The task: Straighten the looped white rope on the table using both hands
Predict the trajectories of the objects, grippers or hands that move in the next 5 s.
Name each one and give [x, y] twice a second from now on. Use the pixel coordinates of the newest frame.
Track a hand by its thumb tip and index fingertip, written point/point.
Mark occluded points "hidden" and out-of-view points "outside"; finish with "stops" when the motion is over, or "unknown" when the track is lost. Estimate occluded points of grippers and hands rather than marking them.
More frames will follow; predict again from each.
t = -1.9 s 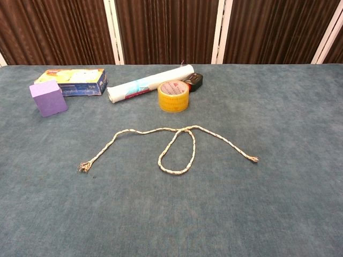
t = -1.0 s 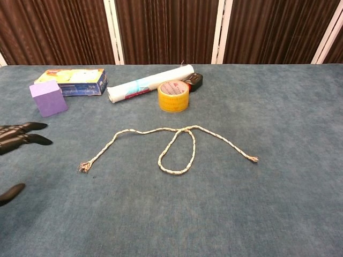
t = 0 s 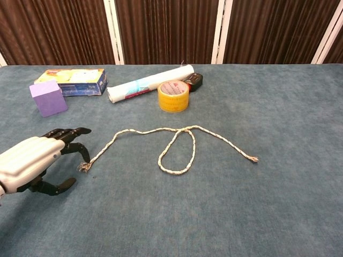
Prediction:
left robot hand: [74, 180]/[88, 161] [84, 170]/[92, 160] [85, 170]/[94, 159] [87, 169]/[91, 163] [87, 167]/[90, 162] [88, 166]/[90, 162] [86, 160]/[88, 156] [80, 153]/[83, 150] [77, 150]/[80, 146] [75, 149]/[78, 145] [74, 148]/[77, 144]
right robot hand: outside outside outside outside outside outside outside outside [270, 158]/[261, 142] [260, 162]/[253, 147] [252, 163]/[248, 153]

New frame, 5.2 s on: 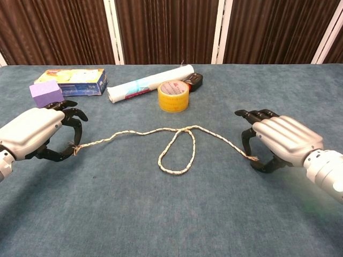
white rope: [168, 145] [168, 145] [168, 144] [169, 143] [170, 143] [169, 141] [175, 130] [177, 132] [181, 146] [183, 146] [184, 147]
left robot hand: [73, 148]/[76, 144] [73, 147]/[76, 144] [72, 147]/[75, 143] [58, 137]/[61, 133] [28, 124]/[30, 121] [0, 118]/[0, 114] [0, 119]/[0, 116] [0, 130]/[0, 126] [0, 140]/[0, 134] [0, 142]/[0, 128] [0, 134]/[0, 116]
right robot hand: [251, 163]/[249, 155] [250, 160]/[251, 156] [252, 155]/[254, 152] [269, 142]/[270, 139] [295, 130]/[297, 126] [324, 122]/[326, 118] [342, 115]/[342, 111] outside outside outside outside

